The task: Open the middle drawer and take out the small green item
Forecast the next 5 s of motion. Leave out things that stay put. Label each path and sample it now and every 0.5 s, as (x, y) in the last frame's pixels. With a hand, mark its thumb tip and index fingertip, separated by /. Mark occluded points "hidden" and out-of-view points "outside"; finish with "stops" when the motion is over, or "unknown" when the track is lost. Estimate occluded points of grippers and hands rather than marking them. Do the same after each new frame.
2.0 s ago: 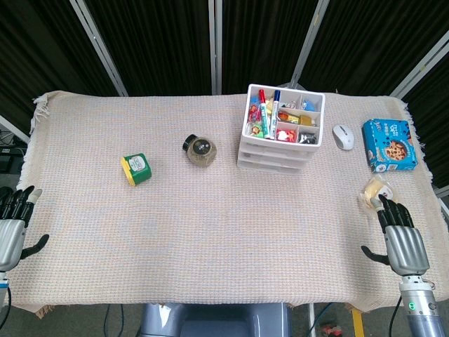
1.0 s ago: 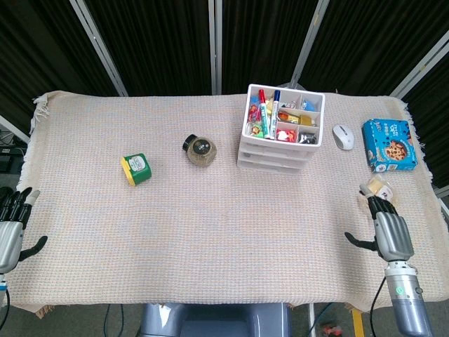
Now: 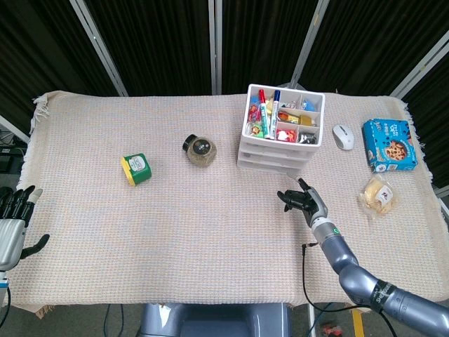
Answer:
clear plastic drawer: (275, 144) (275, 144) (275, 144) (274, 143) (272, 144) (269, 146) (267, 150) stops
right robot hand: (279, 192)/(288, 173) (270, 185)/(279, 168) (263, 178)/(271, 164) (258, 173)/(268, 162) (253, 171)/(264, 162) (248, 175)/(258, 165) (242, 188)/(245, 173) (247, 204)/(252, 179) (266, 206)/(277, 175) (279, 200)/(290, 169) (279, 197)/(288, 167)

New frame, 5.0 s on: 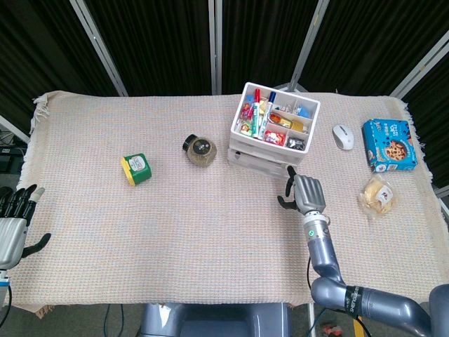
clear plastic drawer: (267, 150) (265, 154) (264, 159) (264, 166) (261, 177) stops
small green item: hidden hidden hidden (250, 158) (248, 168) (248, 168) (248, 168) (248, 168) (248, 168) (248, 168) hidden
right robot hand: (279, 197)/(288, 167) (277, 192)/(285, 168) (276, 195)/(283, 172) (283, 203)/(290, 180) (284, 209)/(290, 187) (281, 216)/(286, 194) (273, 202)/(271, 172) (259, 195)/(251, 163) (249, 187)/(238, 157) (248, 181)/(235, 154) (248, 179)/(235, 159)

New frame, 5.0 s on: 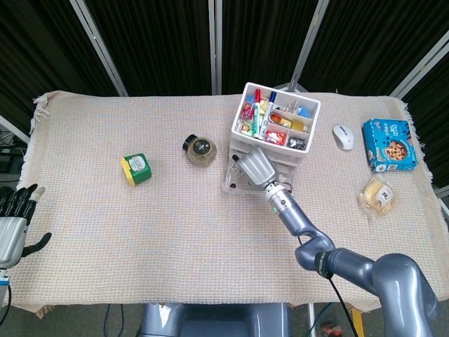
small green item: hidden hidden hidden hidden hidden (259, 164) (309, 169) (333, 189) hidden (335, 229) (335, 229)
right robot hand: (248, 179)/(235, 159) (246, 175)/(237, 163) (247, 174)/(239, 164) (246, 175)/(238, 165) (244, 177)/(236, 169) (257, 170)/(248, 163) (307, 175)/(298, 167) (333, 202)/(324, 193) (337, 225)/(329, 214) (340, 234)/(328, 206) (356, 235)/(352, 194)

